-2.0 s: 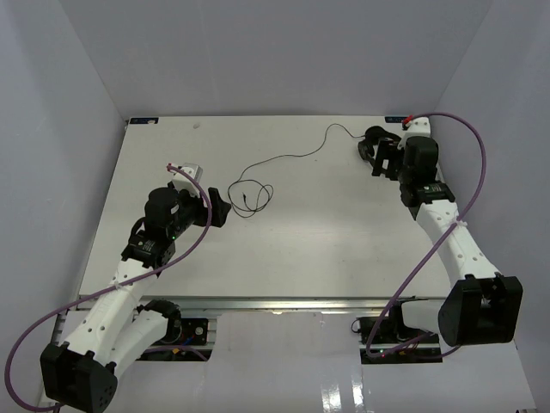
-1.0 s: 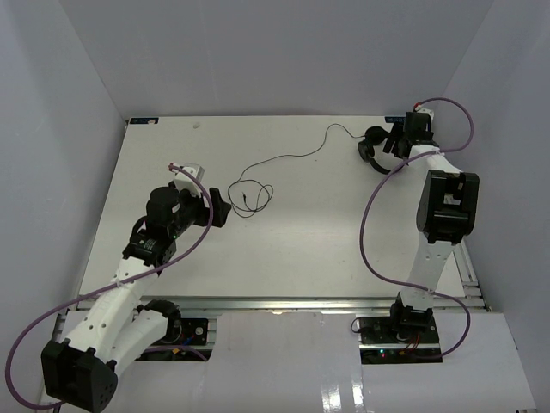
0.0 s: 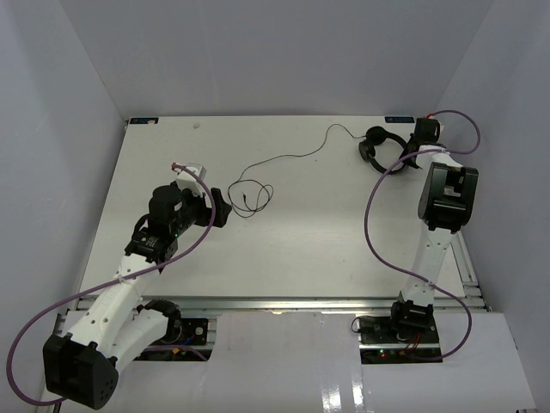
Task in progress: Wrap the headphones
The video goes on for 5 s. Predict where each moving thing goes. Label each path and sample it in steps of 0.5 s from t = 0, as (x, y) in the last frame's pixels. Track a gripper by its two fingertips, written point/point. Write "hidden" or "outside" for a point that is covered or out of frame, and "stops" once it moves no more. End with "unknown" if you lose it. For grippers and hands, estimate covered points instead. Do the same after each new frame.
black headphones: (382, 149) (382, 149) (361, 185) (356, 207) (354, 188) (352, 181) (353, 175) (341, 194) (327, 218) (311, 255) (307, 265)
thin black headphone cable: (273, 172) (273, 172) (269, 182) (266, 190) (263, 194) (263, 197) (263, 197) (262, 201) (260, 206) (260, 212) (259, 212)
robot's left gripper: (204, 200)/(230, 206) (204, 200)/(230, 206) (221, 202)/(243, 213) (270, 204)/(280, 230) (297, 191)/(308, 220) (299, 183)/(311, 210) (298, 192)/(307, 207) (288, 201)/(290, 205) (283, 195)/(283, 195) (280, 195)/(280, 195) (272, 190)/(272, 190)
robot's right gripper: (405, 162)/(410, 164) (405, 162)/(405, 162) (379, 197)/(380, 197) (380, 190)/(380, 190) (376, 168)/(376, 168) (371, 157)/(371, 157) (371, 151)/(372, 151) (371, 151)/(371, 151) (324, 196)/(324, 195) (308, 215)/(308, 215) (305, 232)/(305, 231)

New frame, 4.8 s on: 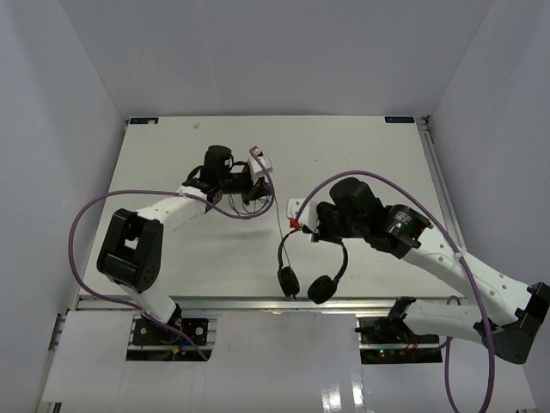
black headphones: (312, 266) (302, 263) (297, 256) (299, 247) (303, 232) (300, 210) (295, 192) (293, 187) (298, 180) (305, 158) (311, 138)
thin black headphone cable: (260, 213) (259, 211) (259, 210) (260, 207) (262, 202) (262, 202) (262, 204) (263, 205) (265, 204) (270, 199) (279, 196)
robot's left gripper: (273, 192)/(273, 192) (273, 183)/(273, 183) (271, 178)/(271, 178) (268, 174)/(268, 174) (271, 171)/(271, 171) (280, 178)/(280, 178) (297, 185)/(297, 185) (311, 187)/(311, 187) (312, 191)/(312, 191) (314, 197)/(315, 197) (315, 205)/(316, 207)
robot's right gripper: (308, 228)/(308, 228) (299, 229)/(299, 228) (297, 221)/(297, 221) (303, 214)/(303, 214) (316, 202)/(316, 202) (317, 180)/(318, 180) (312, 169)/(312, 169) (311, 169)/(311, 169) (318, 162)/(318, 162) (325, 146)/(325, 145) (342, 126)/(343, 126)

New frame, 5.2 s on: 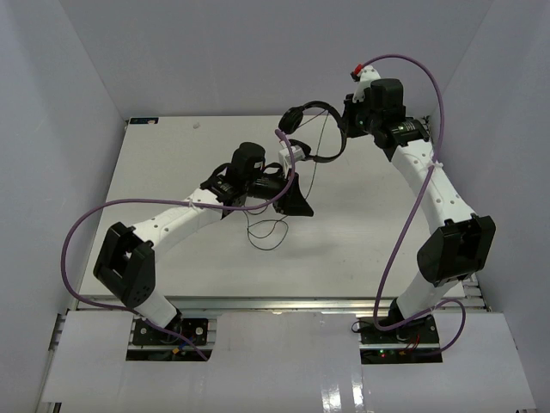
black headphones: (313, 132) (326, 120) (328, 120) (331, 122) (336, 123) (335, 128) (334, 131) (332, 146) (323, 154) (313, 156) (310, 156)
thin black headphone cable: (282, 196) (292, 194) (293, 194) (295, 196) (295, 196) (292, 199) (292, 200) (291, 205) (290, 206) (294, 200) (296, 193)
robot's left gripper: (313, 211)/(314, 213) (305, 224)/(307, 226) (304, 219)/(305, 222) (301, 221)/(302, 223) (300, 224)/(300, 225) (292, 225)/(292, 225) (293, 221)/(294, 223) (293, 211)/(294, 213) (298, 198)/(299, 200) (308, 190)/(311, 192) (305, 182)/(308, 184)
robot's right gripper: (340, 123)/(340, 123) (353, 113)/(353, 113) (355, 113)/(355, 113) (357, 116)/(357, 116) (361, 119)/(362, 119) (360, 122)/(360, 122) (357, 125)/(357, 125) (350, 137)/(350, 137) (337, 145)/(337, 145) (329, 148)/(329, 148) (327, 148)/(328, 148)

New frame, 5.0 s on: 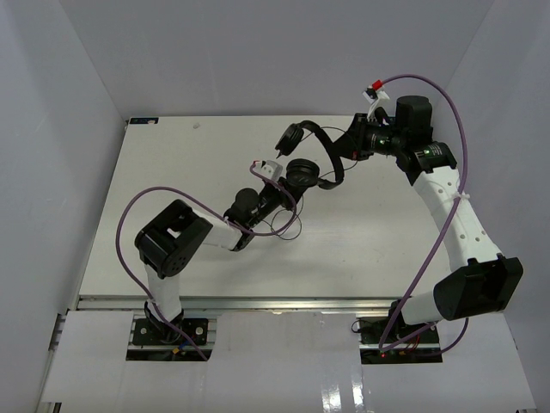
black headphones: (310, 156) (315, 150) (315, 147) (317, 138) (321, 138) (324, 137) (325, 147) (325, 171) (319, 212) (322, 205) (314, 201)
thin black headphone cable: (296, 193) (297, 195) (297, 194) (298, 195) (290, 199) (288, 199) (285, 207) (282, 204) (280, 217) stops
robot's left gripper: (305, 182)/(308, 184) (302, 209)/(304, 211) (299, 218)/(300, 220) (297, 224)/(298, 224) (284, 223)/(284, 223) (276, 222)/(276, 223) (283, 198)/(283, 198) (284, 175)/(285, 176) (284, 192)/(285, 192) (281, 199)/(281, 200) (285, 194)/(285, 194)
robot's right gripper: (327, 148)/(328, 148) (337, 143)/(337, 143) (339, 141)/(339, 141) (343, 130)/(343, 130) (347, 131)/(347, 131) (350, 131)/(350, 131) (345, 138)/(345, 138) (342, 149)/(343, 149) (325, 184)/(325, 184) (334, 174)/(334, 174) (329, 168)/(329, 168)

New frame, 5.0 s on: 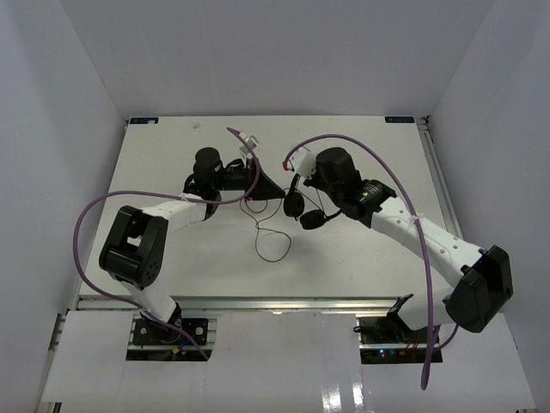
black headphones: (313, 200) (305, 187) (297, 173) (292, 166) (296, 152) (302, 137) (306, 135) (304, 137) (306, 136) (314, 131) (322, 135)
thin black headphone cable: (277, 214) (277, 208) (281, 200) (283, 193) (287, 189) (291, 184) (295, 182) (299, 187) (305, 194) (307, 189) (304, 184)
robot's left gripper: (285, 194)/(285, 194) (285, 192)/(285, 192) (288, 190)/(289, 190) (297, 189)/(297, 189) (307, 200)/(308, 200) (315, 228)/(317, 230) (326, 245)/(328, 247) (327, 253)/(328, 254) (318, 244)/(320, 247) (297, 217)/(300, 222) (280, 204)/(280, 204)
robot's right gripper: (329, 168)/(329, 168) (324, 159)/(324, 158) (320, 152)/(320, 152) (316, 151)/(316, 151) (318, 145)/(318, 145) (330, 129)/(330, 129) (330, 133)/(330, 133) (329, 131)/(329, 131) (331, 131)/(331, 131) (330, 126)/(330, 126) (344, 126)/(344, 126)

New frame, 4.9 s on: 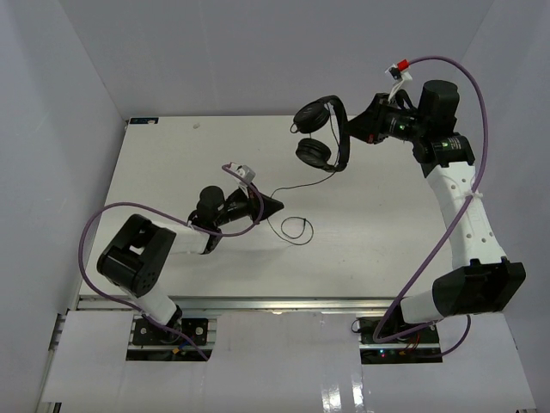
black headphones: (321, 134) (325, 139) (322, 170) (316, 208) (310, 195) (305, 170) (299, 154) (301, 135) (309, 125) (318, 120) (324, 117)
thin black headphone cable: (304, 185) (302, 181) (300, 189) (299, 200) (295, 195) (291, 186) (292, 177) (300, 165) (306, 159) (312, 155) (315, 153)
robot's left gripper: (283, 204)/(283, 204) (268, 193)/(268, 193) (271, 160)/(271, 160) (266, 168)/(266, 168) (269, 176)/(269, 176) (276, 182)/(276, 182) (306, 183)/(306, 183) (307, 193)/(311, 193) (308, 211)/(312, 213) (305, 221)/(308, 223) (299, 219)/(299, 219)
robot's right gripper: (340, 127)/(340, 127) (348, 127)/(348, 127) (333, 150)/(333, 150) (328, 179)/(328, 179) (329, 173)/(329, 173) (329, 150)/(329, 150) (322, 139)/(322, 139) (326, 131)/(326, 131) (339, 123)/(339, 123) (344, 117)/(344, 117) (351, 115)/(351, 115)

